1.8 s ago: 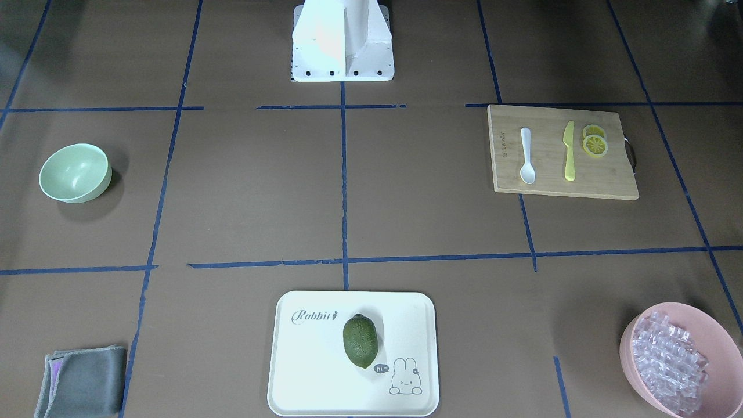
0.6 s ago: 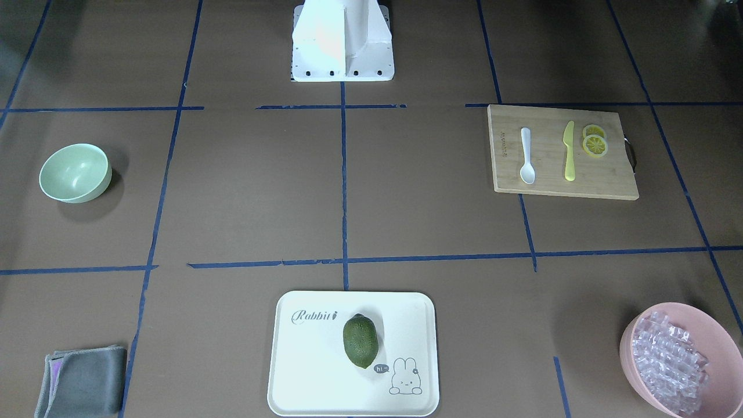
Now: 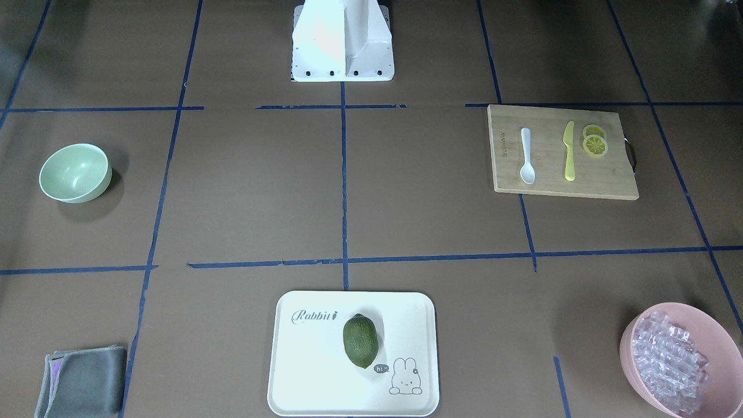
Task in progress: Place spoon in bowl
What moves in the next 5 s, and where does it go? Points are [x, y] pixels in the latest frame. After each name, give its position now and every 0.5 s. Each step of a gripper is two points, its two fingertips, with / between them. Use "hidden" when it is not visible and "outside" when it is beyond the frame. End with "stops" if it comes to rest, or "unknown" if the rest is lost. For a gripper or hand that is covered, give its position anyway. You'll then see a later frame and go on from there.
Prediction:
mint green bowl: [75, 173] [75, 173] [75, 173] [75, 173] [75, 173] [77, 173] [84, 174] [121, 166] [180, 151] [240, 138] [294, 150]
robot's right gripper: outside outside outside [39, 168]/outside [61, 174]/[22, 175] [71, 177]/[36, 177] [63, 179]/[59, 179] [67, 167]/[65, 168] [107, 153]/[105, 153] [215, 139]/[213, 139] [305, 151]/[303, 151]

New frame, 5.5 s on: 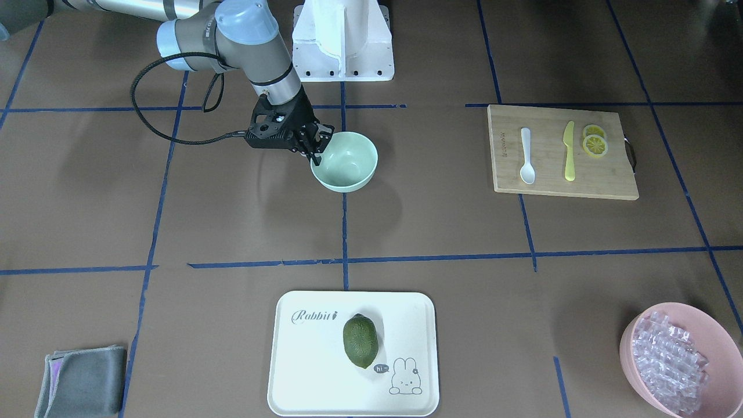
robot's left gripper: outside outside outside outside outside [725, 137]/[681, 134] [631, 126]/[590, 127] [573, 150]/[536, 152] [545, 152]/[510, 153] [542, 151]/[508, 152] [535, 153]/[511, 153]
robot's right gripper: [318, 164]/[316, 164] [320, 166]/[318, 166] [322, 166]/[316, 165] [335, 161]/[300, 160] [335, 155]/[297, 154] [304, 156]/[261, 154] [212, 180]/[163, 184] [97, 196]/[44, 205] [70, 201]/[16, 210] stops

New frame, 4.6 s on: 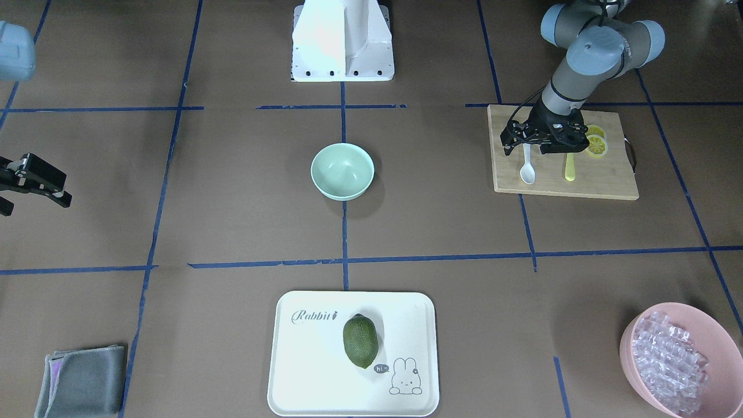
white plastic spoon: [527, 157] [525, 157] [524, 156] [524, 156] [472, 148] [423, 143] [394, 150] [365, 156] [341, 162] stops
robot's left gripper: [542, 151]/[508, 152] [532, 153]/[513, 154] [527, 153]/[519, 154] [524, 150]/[518, 151] [490, 144]/[483, 145] [411, 133]/[403, 134] [352, 153]/[344, 154] [347, 157]/[339, 158] [344, 151]/[337, 152] [351, 147]/[330, 150] [376, 141]/[336, 146]
robot's right gripper: [67, 203]/[14, 211] [68, 202]/[14, 211] [68, 202]/[14, 211] [68, 202]/[14, 210] [65, 202]/[11, 210] [54, 201]/[0, 209] [53, 201]/outside [53, 202]/outside [52, 202]/outside [50, 203]/outside [42, 205]/outside

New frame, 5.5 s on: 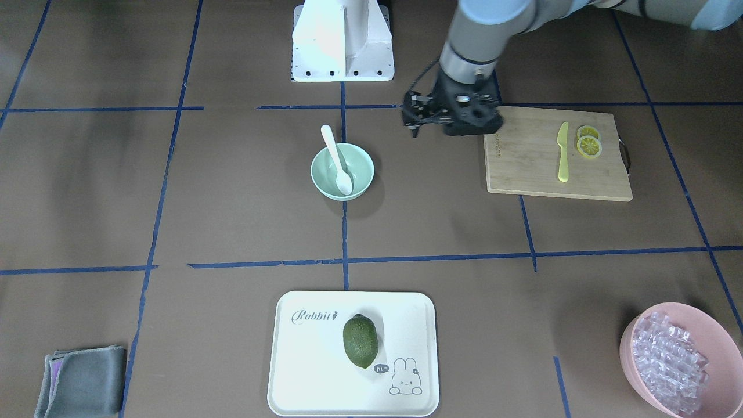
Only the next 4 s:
robot's left gripper: [459, 133]/[416, 135] [557, 135]/[512, 138] [667, 154]/[618, 154] outside/[740, 156] outside outside stops

